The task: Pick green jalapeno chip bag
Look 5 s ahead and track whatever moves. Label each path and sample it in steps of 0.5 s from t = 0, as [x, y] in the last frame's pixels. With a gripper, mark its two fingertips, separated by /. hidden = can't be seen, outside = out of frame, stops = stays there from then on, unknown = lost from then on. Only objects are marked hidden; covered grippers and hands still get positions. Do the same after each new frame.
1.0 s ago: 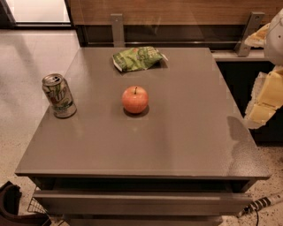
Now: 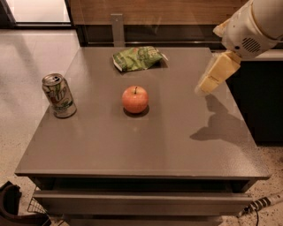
robot gripper: [199, 92]/[199, 85] [182, 82]/[184, 74] [176, 76]/[179, 68] [170, 69]/[173, 61] [155, 56]/[159, 49] [145, 56]/[149, 49] [134, 55]/[138, 48] [128, 58]/[133, 50] [126, 66]/[130, 54] [127, 65]/[130, 56] [128, 65]/[130, 58]

